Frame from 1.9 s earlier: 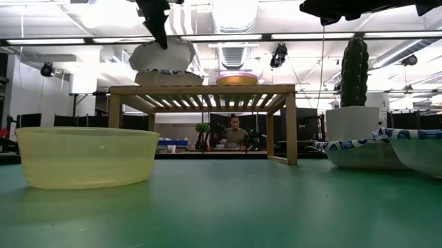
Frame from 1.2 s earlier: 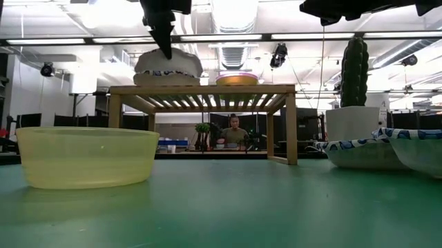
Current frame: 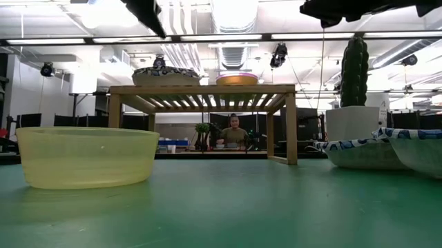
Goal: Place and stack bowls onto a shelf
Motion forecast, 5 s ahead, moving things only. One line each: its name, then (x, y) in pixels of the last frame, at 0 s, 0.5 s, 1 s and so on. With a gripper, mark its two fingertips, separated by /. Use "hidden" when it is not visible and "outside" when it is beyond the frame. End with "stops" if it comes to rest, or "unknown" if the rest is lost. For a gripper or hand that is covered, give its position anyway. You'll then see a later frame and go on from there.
blue-patterned paper bowl: (366, 154) (366, 154) (366, 154) (366, 154) (366, 154) (365, 154) (364, 152) (333, 125) (293, 92) (232, 38) (193, 10)
blue-patterned paper bowl: (427, 152) (427, 152) (427, 152) (427, 152) (427, 152) (427, 152) (427, 151) (421, 131) (403, 133) (395, 152) (395, 155)
robot's left gripper: (163, 37)/(163, 36) (168, 29)/(168, 29) (158, 5)/(158, 5) (146, 9)/(146, 8) (140, 9)/(140, 9) (135, 11)/(135, 11) (135, 11)/(135, 11) (135, 9)/(135, 9) (138, 9)/(137, 9) outside outside
robot's right gripper: (303, 5)/(300, 6) (302, 7)/(299, 10) (289, 27)/(288, 31) (327, 69)/(329, 73) (322, 113)/(329, 116) (328, 153)/(333, 151) (331, 152)/(332, 151) (317, 116)/(318, 116) (284, 58)/(284, 59) outside outside

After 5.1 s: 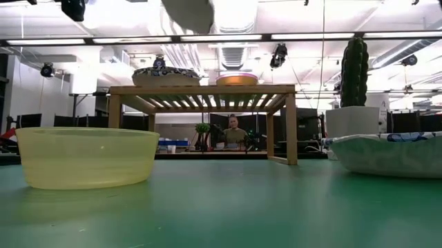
blue-patterned paper bowl: (188, 7) (179, 46) (170, 67) (168, 72) stops
yellow plastic bowl: (88, 157) (88, 157) (88, 157) (88, 157) (88, 157) (88, 157) (88, 157) (88, 157) (88, 157) (85, 157) (117, 156)
robot's left gripper: outside outside outside outside outside outside (126, 34)/(126, 34) (115, 89)/(115, 89) (119, 119)/(113, 111) (117, 149)/(110, 143) (137, 134)/(137, 134)
robot's right gripper: outside (185, 39)/(185, 39) (185, 42)/(186, 40) (187, 27)/(188, 28) (209, 21)/(208, 24) (230, 28)/(230, 31) (232, 43)/(232, 46) (237, 53)/(236, 55) stops

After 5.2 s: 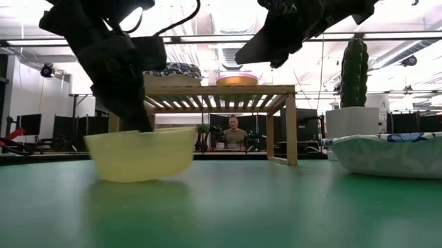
yellow plastic bowl: (140, 154) (157, 152) (156, 154) (156, 156) (157, 156) (174, 133) (220, 77) (237, 66) (237, 74) stops
robot's left gripper: (151, 132)/(151, 132) (170, 120)/(170, 119) (167, 46)/(164, 44) (135, 24)/(132, 20) (131, 23)/(127, 18) (131, 20)/(128, 15) stops
robot's right gripper: (238, 55)/(237, 57) (223, 61)/(223, 67) (193, 82)/(196, 87) (164, 123)/(170, 125) (175, 141)/(177, 141) (175, 92)/(175, 92) (238, 33)/(238, 33) (248, 58)/(248, 58) (246, 59)/(251, 62) (252, 69)/(252, 69) (245, 56)/(246, 56)

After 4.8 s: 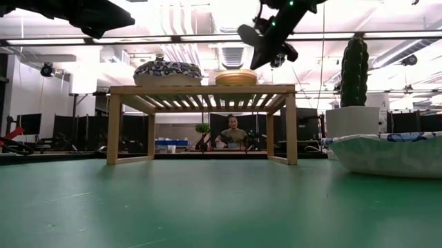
blue-patterned paper bowl: (395, 155) (395, 155) (395, 155) (395, 155) (395, 155) (388, 146) (382, 136) (252, 90) (180, 25) (174, 44) (173, 62)
robot's left gripper: (132, 19)/(129, 15) (132, 19)/(129, 15) (132, 19)/(129, 15) (133, 21)/(130, 17) (135, 25)/(132, 21) (135, 19)/(132, 15) (135, 19)/(132, 15) (135, 18)/(132, 15) outside outside outside
robot's right gripper: (251, 64)/(251, 64) (239, 39)/(239, 39) (263, 51)/(263, 52) (260, 84)/(270, 88) (307, 123)/(328, 122) (316, 145)/(337, 142) (317, 148)/(318, 148) (232, 69)/(232, 69) outside (186, 20)/(186, 20) (181, 48)/(181, 48)

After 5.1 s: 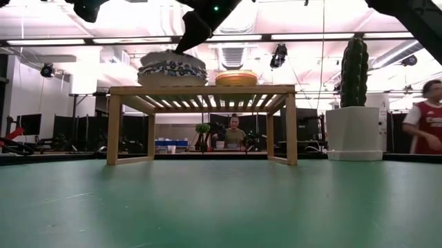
robot's left gripper: outside outside (137, 15)/(135, 4) (91, 45)/(96, 33) outside outside outside outside outside (192, 17)/(192, 17) (61, 18)/(62, 16)
robot's right gripper: (180, 47)/(181, 47) (204, 41)/(205, 42) (240, 49)/(236, 52) (271, 37)/(268, 40) (286, 17)/(283, 20) (291, 20)/(287, 23) (290, 19)/(286, 22) (292, 25)/(289, 27) (301, 26)/(298, 28) (307, 25)/(303, 28) (307, 28)/(303, 30)

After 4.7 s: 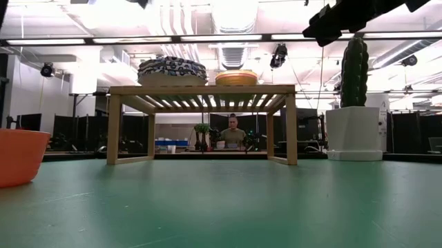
orange plastic bowl: (11, 157) (11, 157) (11, 157) (17, 148) (96, 89) (211, 30) (232, 47) (234, 66) (235, 74) stops
robot's left gripper: (146, 11)/(146, 11) (17, 72)/(27, 67) outside/(6, 135) outside (49, 35)/(49, 35) (214, 23)/(214, 23) (232, 42)/(232, 42) (234, 60)/(235, 60) (226, 46)/(228, 44) (210, 27)/(208, 22) (150, 17)/(147, 11)
robot's right gripper: (307, 27)/(303, 30) (304, 22)/(300, 24) (301, 16)/(297, 18) (302, 18)/(298, 21) (302, 18)/(298, 21) (304, 23)/(300, 25) (305, 26)/(301, 28) (305, 26)/(301, 28) (305, 26)/(301, 28) (299, 33)/(296, 34) (297, 34)/(293, 35)

